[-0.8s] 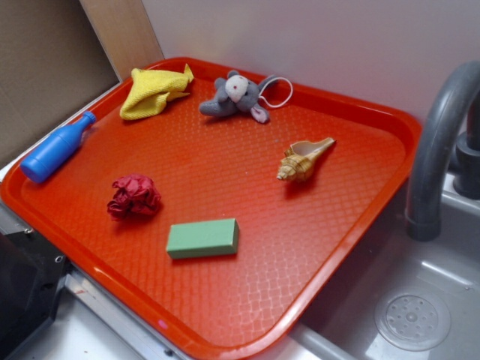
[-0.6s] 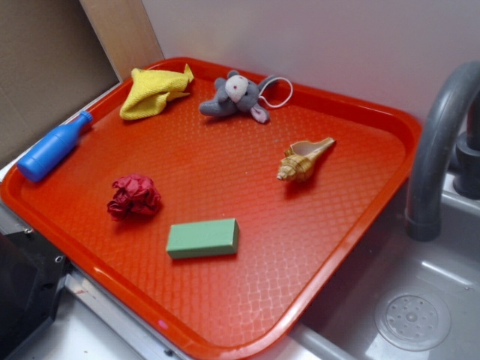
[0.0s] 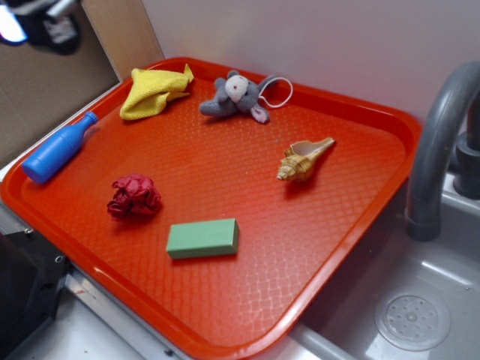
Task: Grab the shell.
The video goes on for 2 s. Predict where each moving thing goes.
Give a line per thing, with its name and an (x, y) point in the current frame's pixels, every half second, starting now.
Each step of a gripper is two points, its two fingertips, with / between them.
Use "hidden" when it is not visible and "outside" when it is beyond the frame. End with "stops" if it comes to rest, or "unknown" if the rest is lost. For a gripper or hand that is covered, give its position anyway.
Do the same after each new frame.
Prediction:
tan conch shell: (302, 160) (299, 159) (284, 156) (269, 152) (253, 148)
robot's right gripper: (31, 38)/(70, 47) (172, 79)/(228, 91) (260, 126)/(320, 136) (293, 168)/(349, 179) (256, 144)/(292, 154)

